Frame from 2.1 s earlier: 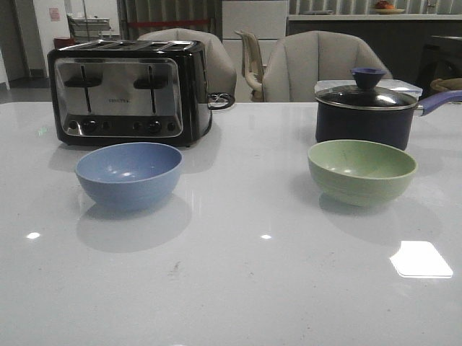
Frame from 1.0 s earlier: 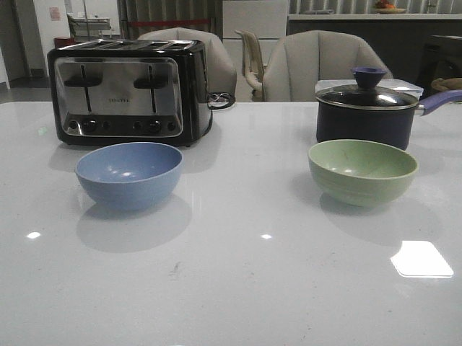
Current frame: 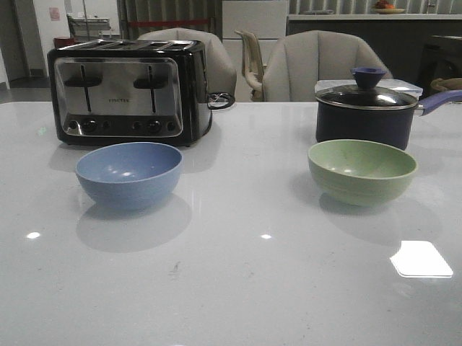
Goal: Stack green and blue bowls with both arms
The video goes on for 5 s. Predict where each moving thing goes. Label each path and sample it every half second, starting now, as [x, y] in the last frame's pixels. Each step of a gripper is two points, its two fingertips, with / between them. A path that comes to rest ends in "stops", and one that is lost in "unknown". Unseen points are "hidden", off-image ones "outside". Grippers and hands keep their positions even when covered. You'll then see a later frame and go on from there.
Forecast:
green bowl: [362, 173] [362, 173] [362, 173] [363, 173] [365, 172] [354, 153] [314, 172] [268, 227] [270, 239] stops
robot's right gripper: outside outside [457, 132]/outside [394, 163]/[444, 167] [390, 184]/[416, 187] [396, 170]/[412, 171] [332, 183]/[348, 183] [299, 228]/[315, 228] [291, 196]/[327, 196] [392, 66]/[434, 64] outside

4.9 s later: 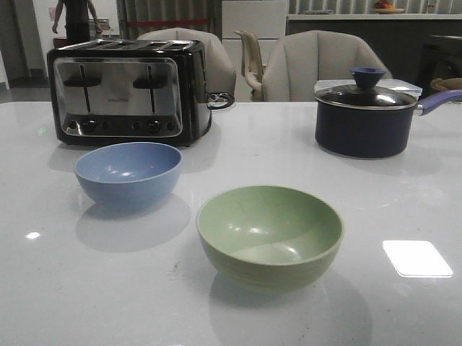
blue bowl: [129, 176] [129, 176] [129, 176] [129, 176] [136, 175] [134, 87] [228, 106] [259, 187] [266, 213] stops
robot's left gripper: outside outside/[26, 113] [67, 144]/[106, 154] [88, 173]/[120, 182] [99, 172]/[108, 175] [94, 82]/[103, 83] [184, 96]/[193, 97] [217, 171]/[226, 173] [216, 192]/[240, 197] [203, 76]/[240, 78] outside

